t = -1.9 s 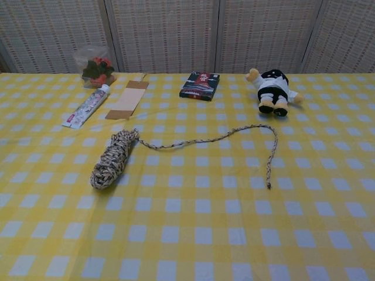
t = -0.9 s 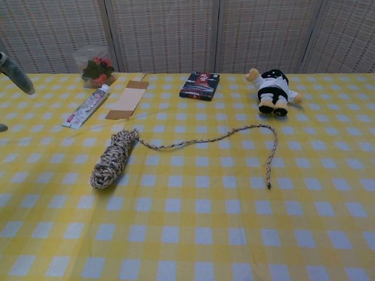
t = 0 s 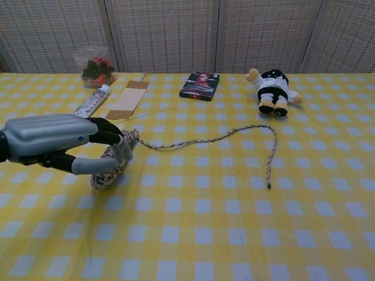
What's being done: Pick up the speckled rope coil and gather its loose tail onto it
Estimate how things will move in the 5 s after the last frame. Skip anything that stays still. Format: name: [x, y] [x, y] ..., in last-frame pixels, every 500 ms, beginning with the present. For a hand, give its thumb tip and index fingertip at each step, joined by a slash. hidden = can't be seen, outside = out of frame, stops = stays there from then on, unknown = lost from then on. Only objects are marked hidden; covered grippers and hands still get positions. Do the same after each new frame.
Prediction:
speckled rope coil: [115, 158] [113, 154] [100, 141] [95, 139] [95, 139] [95, 139] [95, 139] [95, 139] [95, 132] [94, 100] [96, 46]
left robot hand: [117, 164]/[130, 159] [115, 186]/[120, 174] [77, 163]/[75, 151] [69, 136]/[71, 110] [64, 148]/[81, 113] [83, 152]/[87, 127] [94, 146]/[90, 131] [96, 149]/[90, 132] [98, 141]/[88, 126] [99, 105]/[86, 94] [98, 53]/[85, 36]

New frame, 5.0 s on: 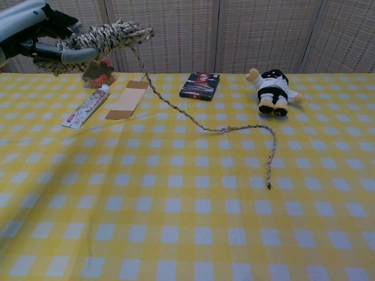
speckled rope coil: [96, 46] [74, 12] [62, 8] [67, 20] [66, 28] [65, 33] [65, 38] [65, 41] [65, 41] [57, 27] [63, 17]
left robot hand: [98, 53]/[85, 36] [83, 13]/[70, 0] [72, 9]/[58, 0] [76, 23]/[61, 1] [73, 31]/[60, 10] [71, 38]/[59, 16] [71, 43]/[59, 22] [71, 46]/[59, 25] [71, 47]/[59, 25] [65, 33]/[51, 11] [72, 21]/[56, 3]
right robot hand: outside [374, 107]/[353, 89] [315, 118]/[305, 108] [281, 125]/[274, 115] [260, 125]/[254, 117] [245, 129]/[243, 125] [237, 131]/[235, 129] [235, 132]/[235, 129] [236, 133]/[236, 129] [231, 124]/[233, 121] [218, 95]/[219, 91]

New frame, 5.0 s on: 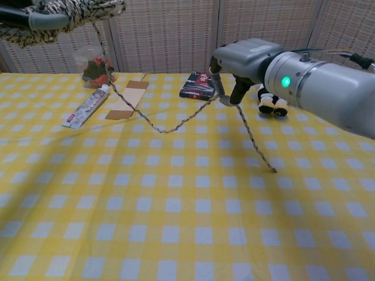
speckled rope coil: [60, 16] [103, 35] [150, 57] [178, 60] [133, 21] [98, 1] [76, 1] [68, 10] [107, 48] [137, 66] [155, 57]
left robot hand: [69, 20]/[53, 1] [113, 39]/[94, 26] [158, 62]/[140, 46] [185, 68]/[170, 47] [135, 22]/[120, 15] outside outside outside [115, 53]/[97, 38] [142, 74]/[127, 53] [157, 70]/[145, 42]
right robot hand: [220, 100]/[222, 96] [179, 26]/[180, 21] [151, 0]/[151, 0] [177, 5]/[177, 5] [208, 43]/[210, 41] [219, 83]/[221, 79] [208, 110]/[210, 106] [190, 105]/[191, 101] [159, 52]/[161, 46] [134, 20]/[136, 14] [154, 23]/[157, 17]

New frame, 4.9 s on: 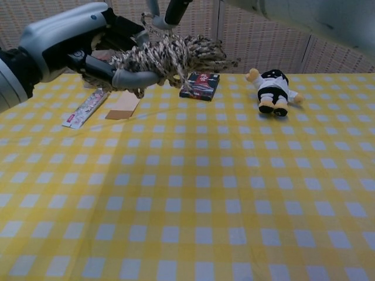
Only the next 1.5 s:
speckled rope coil: [159, 62] [125, 23] [99, 4] [84, 2]
left robot hand: [160, 77]/[148, 47] [137, 22]/[126, 13] outside outside
right robot hand: [153, 20]/[156, 15] [161, 41]/[164, 36] [167, 58]/[169, 53] [184, 66]/[168, 28]

